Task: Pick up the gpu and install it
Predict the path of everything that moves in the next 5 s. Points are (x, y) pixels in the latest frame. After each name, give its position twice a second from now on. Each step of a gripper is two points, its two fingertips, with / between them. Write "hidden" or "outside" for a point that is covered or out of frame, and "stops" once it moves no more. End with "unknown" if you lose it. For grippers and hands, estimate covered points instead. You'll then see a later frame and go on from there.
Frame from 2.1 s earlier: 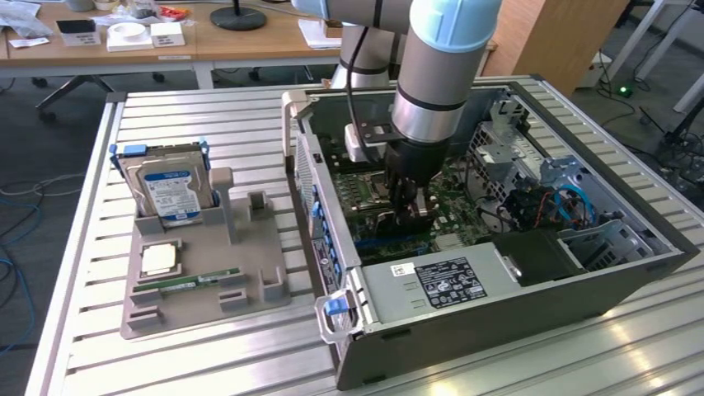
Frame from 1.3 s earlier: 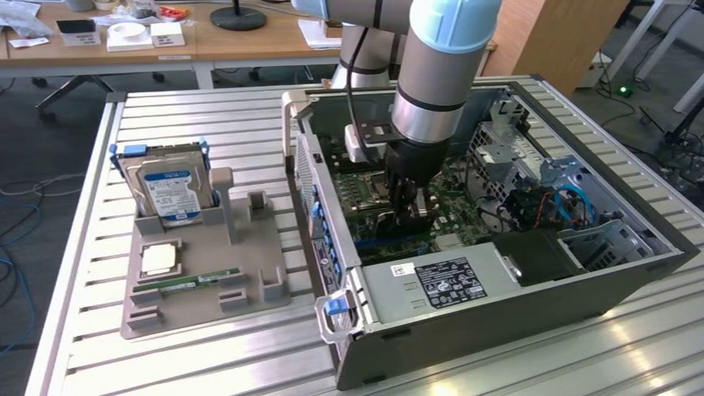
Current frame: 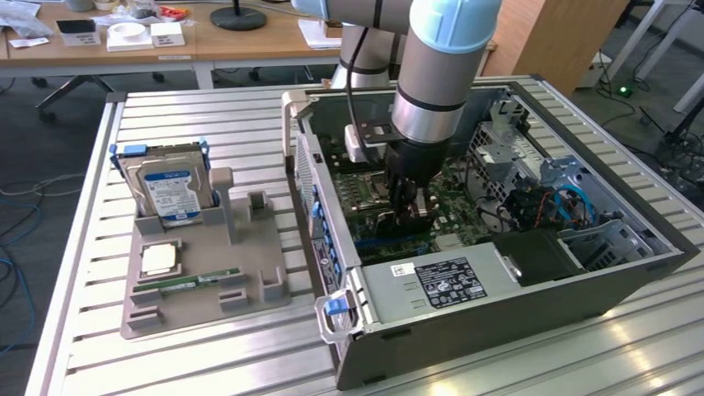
gripper: (394, 221)/(397, 230) (393, 221)/(397, 230) (392, 217)/(398, 234) (391, 210)/(400, 238) (390, 207)/(402, 240) stops

